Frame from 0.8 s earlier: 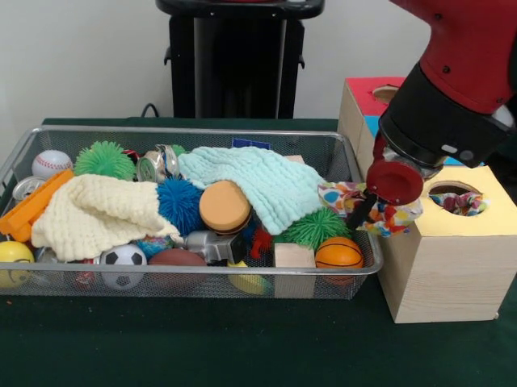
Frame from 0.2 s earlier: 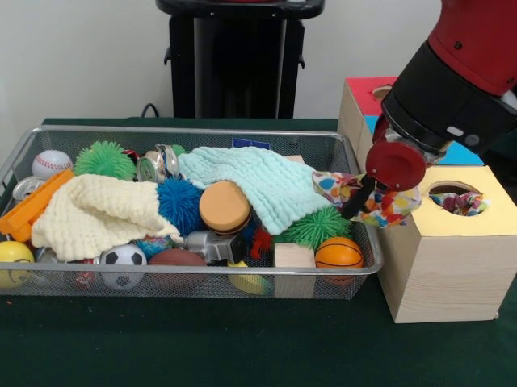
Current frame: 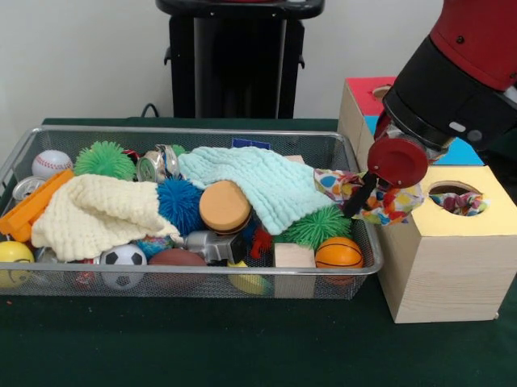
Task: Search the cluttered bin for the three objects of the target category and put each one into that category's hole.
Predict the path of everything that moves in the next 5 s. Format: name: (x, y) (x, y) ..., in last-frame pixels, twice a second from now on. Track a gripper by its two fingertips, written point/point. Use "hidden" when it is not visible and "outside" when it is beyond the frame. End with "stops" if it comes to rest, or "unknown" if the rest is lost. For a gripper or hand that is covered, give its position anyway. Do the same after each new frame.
crumpled polka-dot paper: (371, 196) (385, 164) (419, 120) (469, 106) (502, 143) (501, 167) (484, 171) (469, 179) (461, 185) (460, 185) (464, 188)
gripper: (346, 204)/(346, 204) (353, 181)/(353, 181) (389, 124)/(389, 124) (439, 103)/(439, 103) outside outside (485, 192)/(485, 192) (458, 197)/(458, 197) (446, 203)/(446, 203) (445, 203)/(445, 203) (456, 206)/(456, 206)

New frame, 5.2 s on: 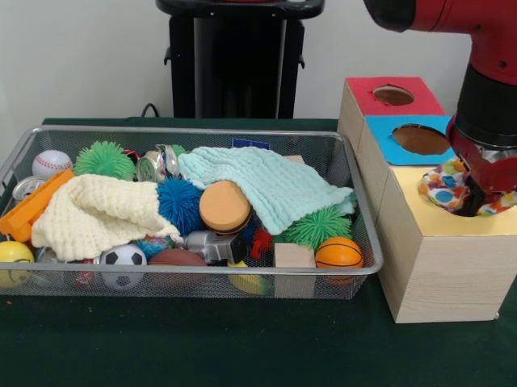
crumpled polka-dot paper: (465, 190) (465, 193) (466, 198) (466, 203) (470, 210) (469, 210) (470, 203) (474, 190) stops
gripper: (460, 215)/(460, 215) (460, 220)/(460, 220) (458, 226)/(458, 226) (456, 230)/(456, 230) (447, 249)/(447, 249) (447, 248)/(447, 248) (434, 240)/(434, 240) (437, 203)/(437, 203) (452, 169)/(452, 169) (474, 167)/(450, 150) (456, 141)/(435, 122)

